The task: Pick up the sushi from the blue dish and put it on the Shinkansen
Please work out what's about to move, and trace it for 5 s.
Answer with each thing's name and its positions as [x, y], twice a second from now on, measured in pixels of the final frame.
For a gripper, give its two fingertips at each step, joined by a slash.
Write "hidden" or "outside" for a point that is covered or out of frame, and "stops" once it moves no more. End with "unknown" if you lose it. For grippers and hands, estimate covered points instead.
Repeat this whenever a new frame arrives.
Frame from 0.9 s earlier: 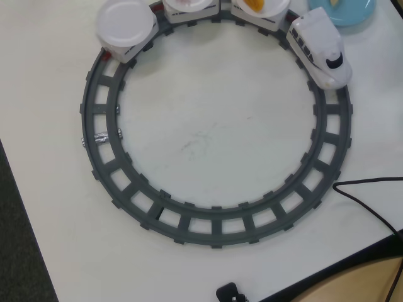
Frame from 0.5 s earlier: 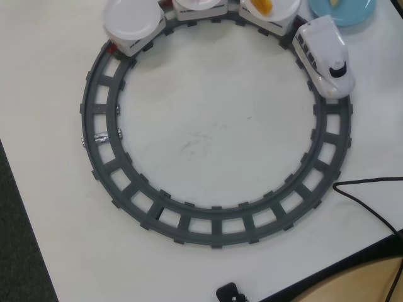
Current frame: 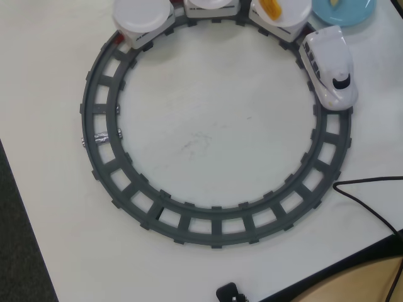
white toy Shinkansen train with plates: [245, 28] [253, 32] [261, 38] [269, 43] [277, 49] [283, 56] [290, 64] [296, 71] [301, 78] [305, 86] [308, 94]
yellow egg sushi: [270, 4] [280, 9] [288, 15] [296, 20] [305, 27] [312, 36] [318, 45] [323, 55] [328, 65] [331, 75] [334, 87]
orange shrimp sushi: hidden hidden hidden hidden hidden [263, 0] [278, 0] [291, 2] [304, 4] [313, 10] [322, 18]

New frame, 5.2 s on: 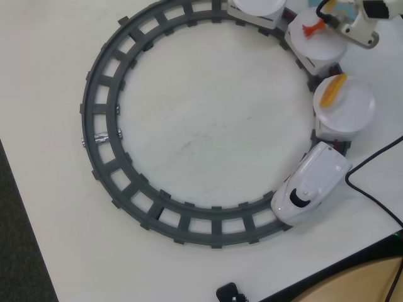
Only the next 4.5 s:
pale yellow sushi: [330, 3] [324, 10] [316, 18] [316, 17] [315, 18] [313, 20] [323, 36] [330, 47] [335, 57] [338, 65]
white toy Shinkansen train with plates: [309, 97] [311, 104] [311, 112] [311, 119] [310, 126] [308, 134] [304, 142] [300, 149] [295, 156] [290, 162]
yellow egg sushi: [334, 91] [335, 103] [334, 114] [331, 125] [329, 136] [324, 147] [319, 156] [312, 166] [305, 174] [299, 181]
orange shrimp sushi: [326, 22] [334, 33] [340, 44] [345, 56] [349, 69] [353, 81] [355, 93] [356, 106] [355, 119] [353, 129]
white robot gripper: [324, 2]/[339, 4] [317, 9]/[332, 11] [308, 16]/[324, 19] [309, 16]/[325, 18] [308, 16]/[324, 19] [306, 20]/[322, 21] [317, 30]/[335, 30] outside outside outside

